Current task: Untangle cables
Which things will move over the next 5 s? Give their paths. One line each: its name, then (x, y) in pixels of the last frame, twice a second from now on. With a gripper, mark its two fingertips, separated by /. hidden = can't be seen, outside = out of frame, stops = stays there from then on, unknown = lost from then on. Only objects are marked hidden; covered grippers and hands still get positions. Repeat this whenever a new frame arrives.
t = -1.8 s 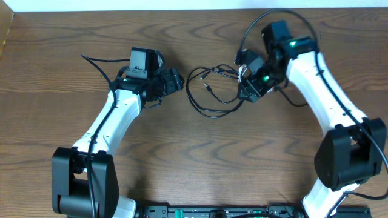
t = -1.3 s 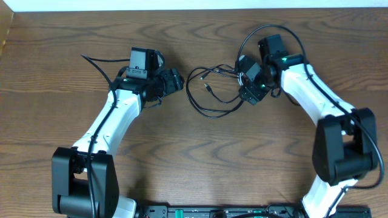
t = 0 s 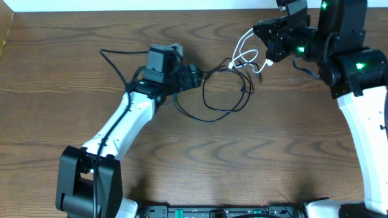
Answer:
white cable: (249, 54) (249, 56) (250, 56) (252, 56) (255, 54) (265, 52) (297, 51) (266, 84) (265, 83) (265, 83) (275, 72)
long black cable: (217, 92) (222, 93) (224, 93) (226, 93) (227, 93) (220, 94) (206, 96) (195, 104) (196, 108) stops
short black cable: (227, 88) (227, 89) (227, 89) (228, 89) (230, 89) (227, 96) (224, 98) (216, 96) (217, 98) (217, 96) (216, 94)
robot's left gripper: (185, 76)/(204, 72) (210, 69)/(232, 73) (220, 65)/(235, 83) (233, 56)/(249, 78) (251, 60)/(257, 68) (235, 64)/(236, 65) (207, 67)/(208, 67) (191, 67)/(191, 67) (191, 73)/(191, 73) (190, 64)/(191, 65) (185, 62)/(196, 67)
robot's right gripper: (254, 30)/(254, 30) (255, 31)/(255, 31) (255, 31)/(255, 31) (255, 32)/(255, 32) (255, 33)/(255, 33) (273, 27)/(273, 27) (362, 24)/(362, 24) (384, 43)/(384, 43) (332, 38)/(343, 42) (275, 72)/(288, 68) (277, 69)/(277, 69)

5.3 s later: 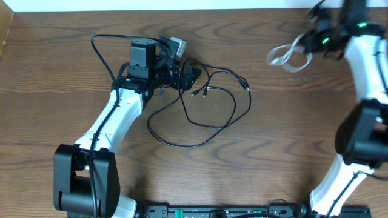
white cable: (290, 56) (339, 20) (365, 24) (378, 33) stops
robot's left gripper: (180, 62)/(200, 71) (180, 64)/(201, 72) (179, 63)/(201, 73) (179, 64)/(201, 73) (179, 64)/(201, 73) (179, 63)/(201, 73) (160, 62)/(184, 67) (127, 73)/(152, 71) stops
robot's right gripper: (305, 37)/(305, 37) (366, 3)/(366, 3) outside outside outside (340, 10)/(360, 21) (254, 44)/(272, 43) (201, 62)/(212, 60) (180, 85)/(187, 85) (182, 87)/(186, 87) (183, 85)/(183, 85)

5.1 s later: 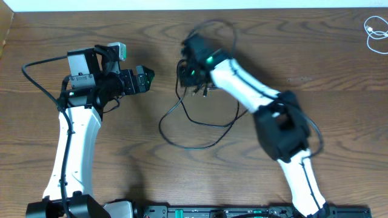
long black cable: (202, 108) (225, 84) (251, 64) (284, 55) (304, 49) (307, 47) (308, 47) (301, 52) (290, 59) (270, 87) (259, 102)
short black cable: (214, 93) (216, 79) (218, 68) (218, 68) (218, 68) (218, 68) (218, 68) (217, 69) (214, 71) (204, 79) (187, 86)
robot's left gripper: (127, 75)/(153, 73) (127, 75)/(153, 73) (127, 75)/(153, 73) (137, 76)/(159, 76) (210, 77)/(229, 85) (226, 74)/(244, 82) (230, 80)/(246, 89) (236, 80)/(246, 86) (233, 88)/(234, 88) (226, 64)/(227, 64) (169, 57)/(170, 57)
robot's right gripper: (185, 75)/(185, 75) (254, 6)/(254, 6) outside outside outside outside outside outside (345, 12)/(345, 12) (329, 41)/(335, 44) (287, 47)/(298, 48)

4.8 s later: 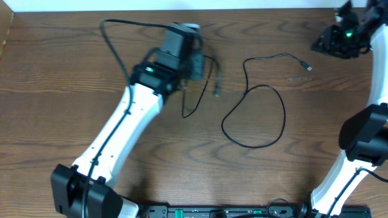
long black cable: (259, 102) (259, 102) (259, 102) (259, 102) (269, 98) (284, 80) (315, 85) (347, 91) (380, 98) (383, 105) (381, 108)
short black cable: (199, 84) (174, 90) stops
robot's left gripper: (191, 58)/(193, 58) (149, 57)/(150, 57) (144, 60)/(145, 60) (144, 61)/(145, 61) (141, 62)/(148, 60) (131, 67)/(159, 60) stops
robot's right gripper: (309, 48)/(321, 51) (256, 56)/(270, 58) (241, 75)/(256, 78) (245, 86)/(257, 88) (252, 88)/(252, 88) (271, 58)/(271, 58) outside outside outside outside (352, 22)/(372, 33)

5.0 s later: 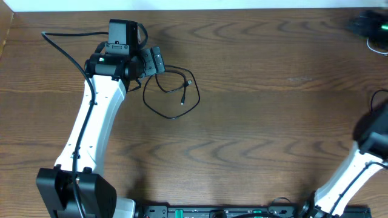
short black cable: (172, 90) (172, 90) (172, 90) (172, 90) (180, 95) (192, 97) (222, 83) (235, 85) stops
robot's left gripper: (130, 67)/(159, 60) (130, 67)/(159, 60) (129, 72)/(157, 64) (104, 81)/(129, 65) stops
robot's right gripper: (342, 21)/(362, 31) (221, 36)/(241, 31) (184, 73)/(200, 65) (181, 82)/(194, 77) (191, 87)/(197, 85) (207, 90)/(212, 89) (238, 69)/(243, 69) (259, 68)/(259, 68) (299, 52)/(305, 53) (253, 73)/(263, 69) (252, 80)/(258, 76)

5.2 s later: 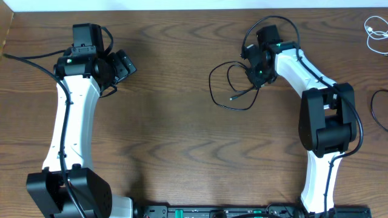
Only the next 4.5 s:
short black cable: (236, 85) (244, 91) (272, 96) (322, 96) (340, 86) (358, 77) hidden hidden hidden hidden
robot's right gripper: (252, 80)/(257, 78) (259, 83)/(262, 83) (294, 99)/(294, 99) (359, 109)/(359, 109) outside (386, 76)/outside (346, 17)/(380, 25) (286, 58)/(316, 60) (283, 73)/(312, 76) (295, 67)/(330, 67)

